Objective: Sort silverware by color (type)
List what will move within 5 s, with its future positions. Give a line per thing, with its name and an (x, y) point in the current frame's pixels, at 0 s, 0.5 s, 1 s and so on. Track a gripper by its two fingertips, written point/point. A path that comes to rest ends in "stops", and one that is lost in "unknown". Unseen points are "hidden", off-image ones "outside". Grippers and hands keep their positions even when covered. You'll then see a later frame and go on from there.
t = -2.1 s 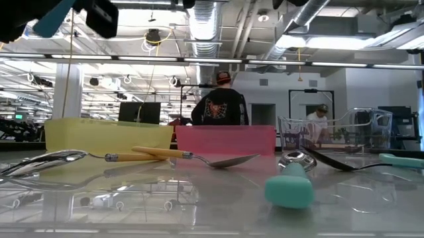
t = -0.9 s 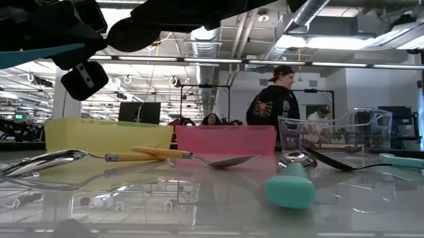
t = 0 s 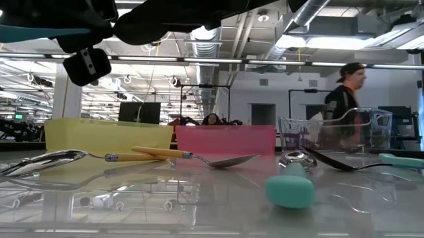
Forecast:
blue-handled spoon: (78, 30) (75, 30) (78, 35) (84, 37) (94, 38) (104, 39) (139, 73) (180, 92) (222, 77) (267, 71) (292, 79)
robot's left gripper: (113, 28)/(113, 28) (109, 33)/(109, 33) (110, 33)/(110, 33) (113, 36)/(113, 35) (116, 32)/(116, 32) (131, 32)/(129, 24) (141, 37)/(134, 12) (137, 1)/outside outside (131, 3)/outside (131, 7)/outside
robot's right gripper: (137, 17)/(137, 25) (144, 36)/(144, 39) (145, 42)/(148, 43) (144, 38)/(145, 39) (145, 42)/(146, 42) (147, 45)/(147, 45) (162, 68)/(162, 68) (215, 112)/(215, 111) (247, 73)/(247, 73) (284, 68)/(284, 68) (311, 78)/(312, 78)

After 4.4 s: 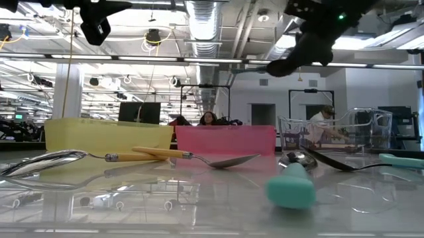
blue-handled spoon: (262, 69) (287, 78) (312, 86) (321, 98) (327, 110) (339, 119) (342, 123) (341, 132) (339, 144) stops
robot's left gripper: (131, 3)/outside (130, 7)/outside (130, 10)/outside (129, 16)/outside (128, 17)/outside (129, 19)/outside (129, 19)/outside (129, 19)/outside (129, 20)/(124, 1) (128, 24)/(123, 5) (128, 25)/(123, 6)
robot's right gripper: (279, 70)/(280, 70) (307, 74)/(308, 74) (323, 85)/(324, 85) (328, 94)/(328, 94) (336, 104)/(336, 104) (349, 113)/(350, 112) (350, 115)/(351, 115) (350, 115)/(351, 114) (343, 114)/(345, 112) (312, 72)/(319, 73) (301, 26)/(304, 37)

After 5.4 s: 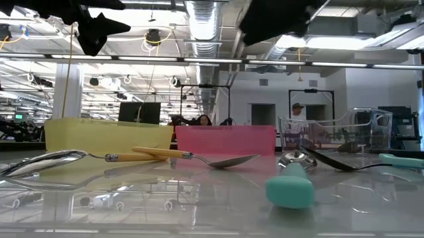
yellow-handled spoon: (195, 157) (195, 157) (195, 157) (197, 157) (210, 156) (205, 156) (202, 155) (184, 110) (167, 42) (171, 10) (172, 1)
robot's left gripper: (129, 26)/(125, 9) (129, 28)/(125, 10) (129, 29)/(125, 11) (129, 29)/(125, 11) (129, 29)/(125, 11) (129, 29)/(125, 11) (129, 28)/(125, 10) (129, 28)/(125, 10) outside outside outside
robot's right gripper: (239, 34)/(243, 45) (172, 104)/(187, 106) (182, 140)/(195, 139) (189, 157)/(201, 152) (196, 158)/(205, 153) (204, 174)/(208, 171) (198, 162)/(201, 161) (178, 121)/(182, 120) (163, 39)/(167, 40) outside outside

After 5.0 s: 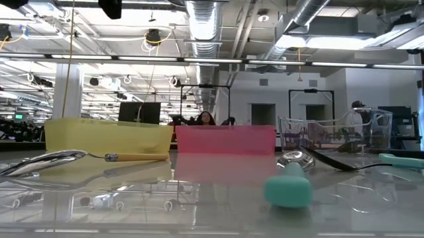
yellow-handled spoon: (172, 1) (172, 1) (171, 1) (170, 1) hidden hidden hidden (140, 4) (131, 26) (127, 63) (118, 92)
robot's left gripper: outside outside outside outside outside outside outside outside (129, 10)/(128, 9) (124, 57)/(124, 56) (120, 91)/(121, 91)
robot's right gripper: outside outside outside outside outside outside (307, 8)/(310, 11) outside outside outside outside

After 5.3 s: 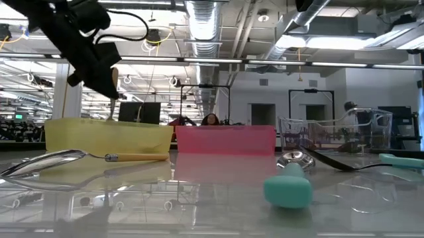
yellow-handled spoon: (113, 104) (110, 111) (106, 115) (104, 116) (103, 116) (98, 121) (97, 121) (97, 120) (97, 120) (97, 121) (98, 136)
yellow plastic bin: (108, 138) (108, 138) (108, 138) (108, 138) (106, 138) (97, 138) stops
robot's left gripper: (116, 98)/(116, 98) (116, 99)/(117, 99) (110, 108)/(111, 108) (110, 108)/(111, 108) (109, 109)/(110, 109) (108, 116)/(108, 116) (110, 114)/(110, 114) stops

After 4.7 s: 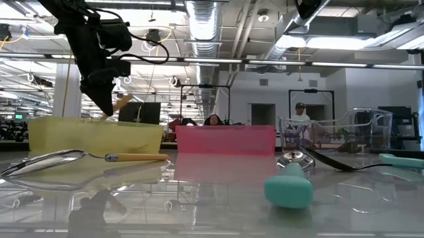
yellow-handled spoon: (97, 122) (99, 145) stops
robot's left gripper: (110, 114)/(111, 114) (111, 113)/(113, 113) (141, 78)/(144, 72) (123, 9)/outside outside outside outside outside outside outside outside
robot's right gripper: outside outside outside outside outside outside outside outside outside/(304, 6) outside outside

